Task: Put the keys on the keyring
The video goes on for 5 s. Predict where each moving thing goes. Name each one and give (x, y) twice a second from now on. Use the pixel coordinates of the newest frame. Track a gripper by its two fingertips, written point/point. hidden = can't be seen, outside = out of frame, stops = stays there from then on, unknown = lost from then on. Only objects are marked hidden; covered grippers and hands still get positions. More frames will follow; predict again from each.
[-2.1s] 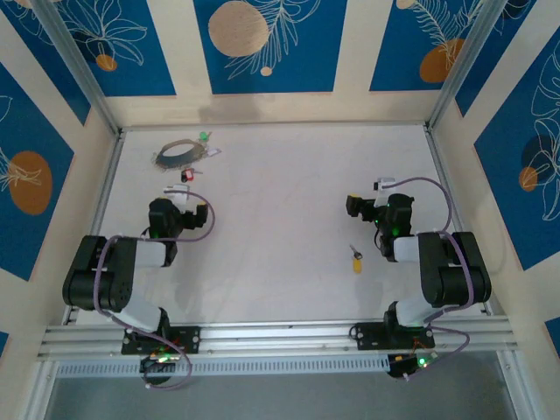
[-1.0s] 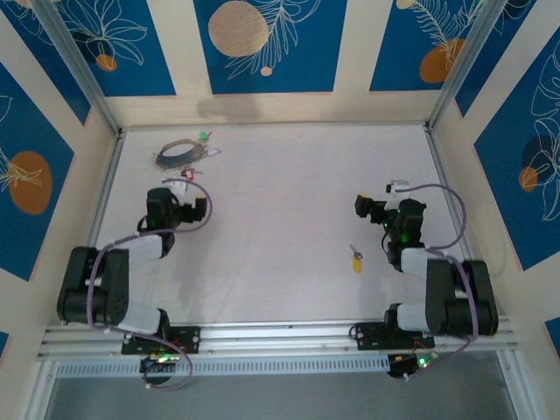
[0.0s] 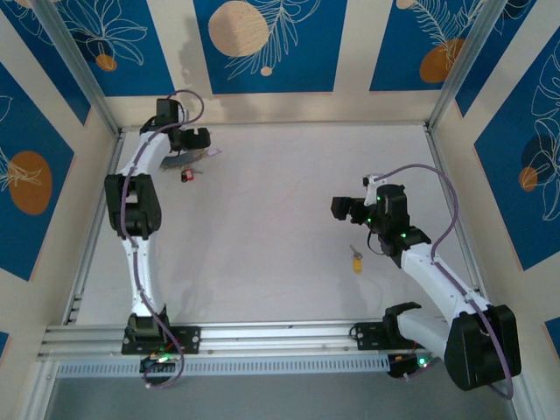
large metal keyring with tagged keys: (183, 155) (183, 155) (186, 167) (221, 205) (239, 218) stops
robot's left gripper: (178, 145)/(204, 141) (190, 156)/(213, 151) (201, 169)/(224, 159) (241, 208)/(263, 198) (253, 215)/(277, 207) (192, 200)/(221, 194) (180, 197)/(211, 192) stops
robot's right gripper: (337, 199)/(365, 199) (337, 202)/(366, 202) (336, 199)/(364, 203) (342, 225)/(369, 238) (334, 240)/(344, 245) (277, 227)/(283, 227) (259, 231)/(264, 231) (257, 229)/(263, 229) (255, 229)/(262, 229) (251, 228)/(256, 228) (256, 225)/(263, 225)

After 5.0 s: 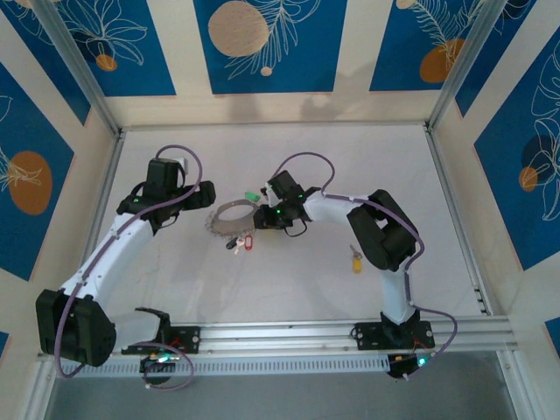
large metal keyring with tagged keys: (237, 220) (236, 220) (235, 220) (235, 220) (235, 220) (256, 221) stops
robot's left gripper: (176, 195)/(208, 191) (176, 195)/(208, 191) (177, 196)/(208, 192) (212, 209)/(237, 200) (228, 219)/(246, 214) (252, 229)/(268, 224) (260, 226)/(276, 219) (212, 218)/(231, 207) (203, 221)/(225, 213) (197, 219)/(221, 212) (196, 217)/(220, 211)
robot's right gripper: (256, 225)/(262, 225) (255, 225)/(261, 224) (251, 225)/(255, 225) (256, 222)/(260, 222) (272, 217)/(275, 217) (283, 226)/(287, 226) (287, 231)/(292, 230) (269, 234)/(274, 224) (265, 245)/(274, 243) (267, 252)/(277, 249) (267, 254)/(278, 251)

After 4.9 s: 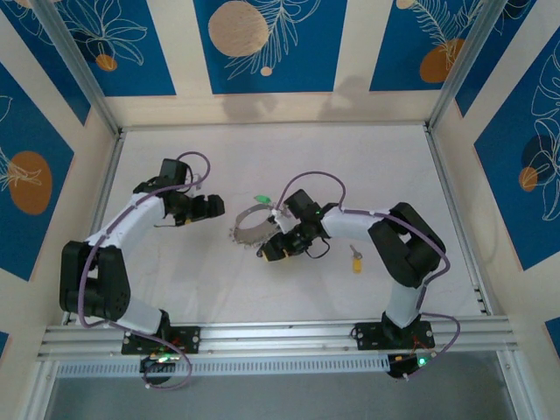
robot's right gripper: (266, 257)/(276, 255) (267, 249)/(278, 245) (264, 254)/(273, 252) (273, 226)/(278, 223) (277, 246)/(280, 236) (277, 240)/(277, 231) (277, 238)/(277, 229) (275, 235)/(276, 229) (274, 237)/(274, 232) (271, 239)/(272, 231) (269, 239)/(270, 227)

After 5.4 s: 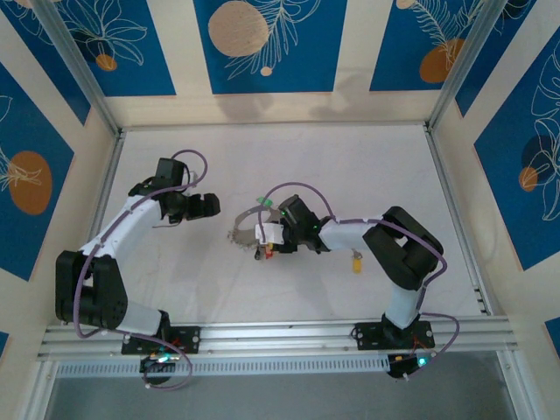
robot's right gripper: (271, 242)/(271, 231) (274, 242)/(274, 231) (272, 234)/(273, 222) (267, 232)/(269, 217) (276, 242)/(277, 224) (271, 236)/(274, 218) (264, 232)/(267, 215) (273, 230)/(275, 213) (276, 239)/(277, 226) (275, 243)/(276, 229) (275, 235)/(275, 227)

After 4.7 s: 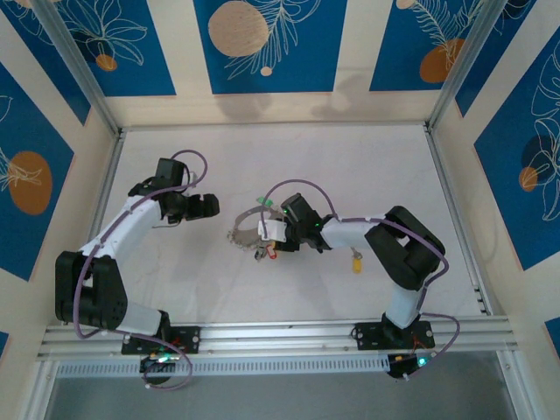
large metal keyring with tagged keys: (256, 228) (256, 228) (263, 229) (271, 231) (276, 237) (275, 246) (272, 246) (270, 246) stops
robot's left gripper: (188, 215)/(214, 210) (187, 214)/(213, 209) (188, 214)/(214, 209) (207, 195)/(228, 195) (251, 203)/(258, 220) (270, 219)/(272, 230) (274, 230)/(275, 238) (271, 232)/(271, 232) (271, 233)/(271, 233) (271, 234)/(272, 237) (273, 235)/(273, 240)
robot's right gripper: (274, 242)/(275, 229) (276, 233)/(276, 227) (276, 231)/(276, 230) (283, 219)/(283, 218) (285, 219)/(285, 219) (281, 231)/(281, 231) (275, 234)/(275, 233) (273, 231)/(273, 231) (276, 236)/(276, 232) (277, 236)/(277, 236) (278, 237)/(278, 236)

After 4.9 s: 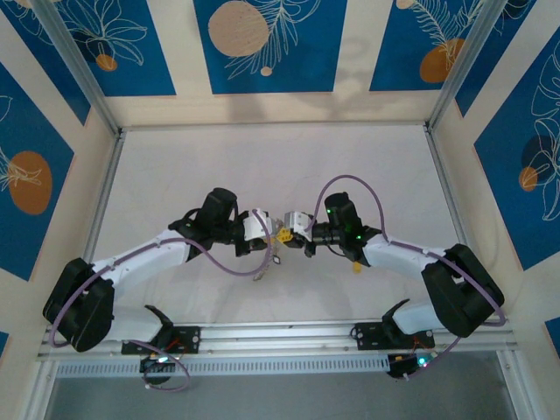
robot's right gripper: (278, 236)/(278, 236) (277, 237)/(277, 237) (277, 238)/(278, 230) (285, 246)/(287, 235) (281, 244)/(281, 234) (279, 247)/(279, 233) (281, 254)/(281, 236) (274, 248)/(273, 234) (281, 241)/(281, 231) (276, 241)/(275, 234) (275, 242)/(275, 237)

